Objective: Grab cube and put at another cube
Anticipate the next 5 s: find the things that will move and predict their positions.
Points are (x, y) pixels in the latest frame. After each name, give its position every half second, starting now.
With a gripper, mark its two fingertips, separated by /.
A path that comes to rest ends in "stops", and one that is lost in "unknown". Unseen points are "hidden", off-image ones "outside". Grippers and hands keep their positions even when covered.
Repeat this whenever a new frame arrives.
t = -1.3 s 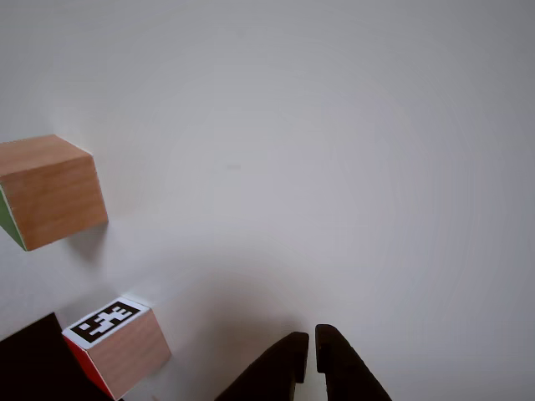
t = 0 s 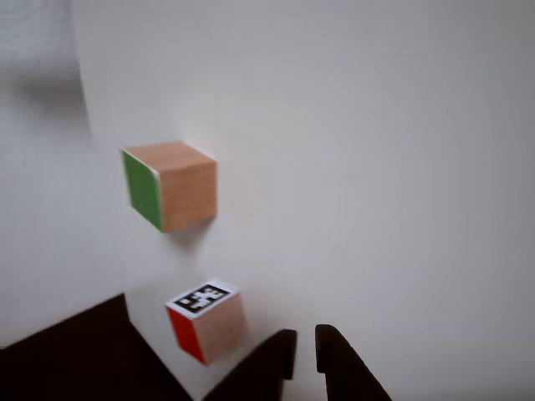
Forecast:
wooden cube with green face: (170, 184) (207, 198) (182, 224) (189, 247) (181, 274) (203, 323) (218, 342) (229, 351) (234, 355) stops
black robot gripper: (291, 330)/(322, 325) (161, 324)/(323, 321) (87, 333)/(324, 319) (73, 336)/(324, 319) (77, 334)/(324, 319) (80, 334)/(324, 319) (103, 331)/(326, 320) (132, 327)/(328, 320) (144, 326)/(329, 321) stops

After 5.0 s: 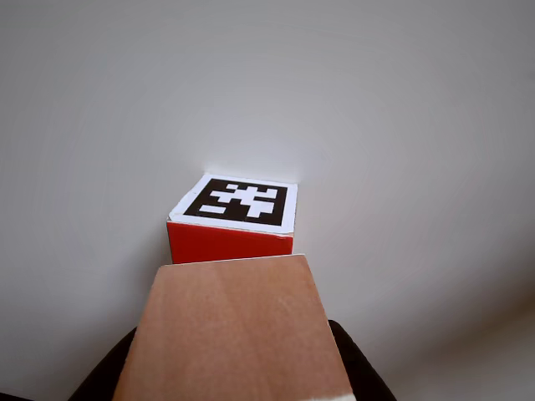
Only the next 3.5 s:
wooden cube with green face: (234, 355) (230, 350) (226, 345) (194, 291) (165, 289) (182, 399) (166, 399) (149, 399)
black robot gripper: (144, 326)/(329, 321) (122, 328)/(328, 320) (99, 330)/(326, 319) (75, 334)/(325, 318) (146, 333)/(323, 320) (281, 327)/(322, 324) (292, 330)/(322, 325) (302, 334)/(322, 326)

